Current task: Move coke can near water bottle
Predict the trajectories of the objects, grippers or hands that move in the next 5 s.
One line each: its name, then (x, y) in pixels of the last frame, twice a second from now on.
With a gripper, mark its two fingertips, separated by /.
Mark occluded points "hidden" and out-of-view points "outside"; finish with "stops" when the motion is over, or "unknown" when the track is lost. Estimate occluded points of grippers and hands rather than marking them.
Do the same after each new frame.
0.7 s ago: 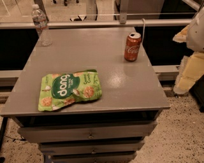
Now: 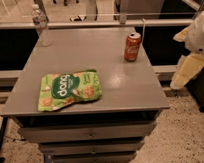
red coke can: (133, 47) (133, 47) (133, 47) (133, 47) (133, 47) (133, 45) (133, 40) (134, 34) (130, 32) (121, 31) (109, 31)
robot gripper with yellow fingers: (173, 87)/(174, 38) (161, 78)/(168, 37) (148, 69)/(161, 37) (137, 61)/(154, 36) (129, 56)/(145, 35) (126, 50)/(136, 37) (126, 44)/(133, 32) (127, 38)/(134, 26) (123, 35)/(130, 23) (114, 34)/(121, 23) (102, 33)/(109, 23)

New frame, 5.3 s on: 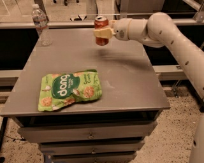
red coke can: (101, 31) (92, 28) (81, 24) (72, 24) (66, 28) (62, 29) (59, 31) (58, 32) (59, 31) (61, 34) (60, 34)
robot gripper with yellow fingers: (94, 33)/(101, 23) (84, 30)/(91, 21) (74, 26)/(81, 17) (64, 26)/(71, 17) (57, 29)/(64, 20) (54, 31)/(61, 22) (51, 33)/(58, 24) (49, 34)/(56, 25) (50, 33)/(57, 24) (48, 38)/(62, 21) (50, 40)/(66, 21)

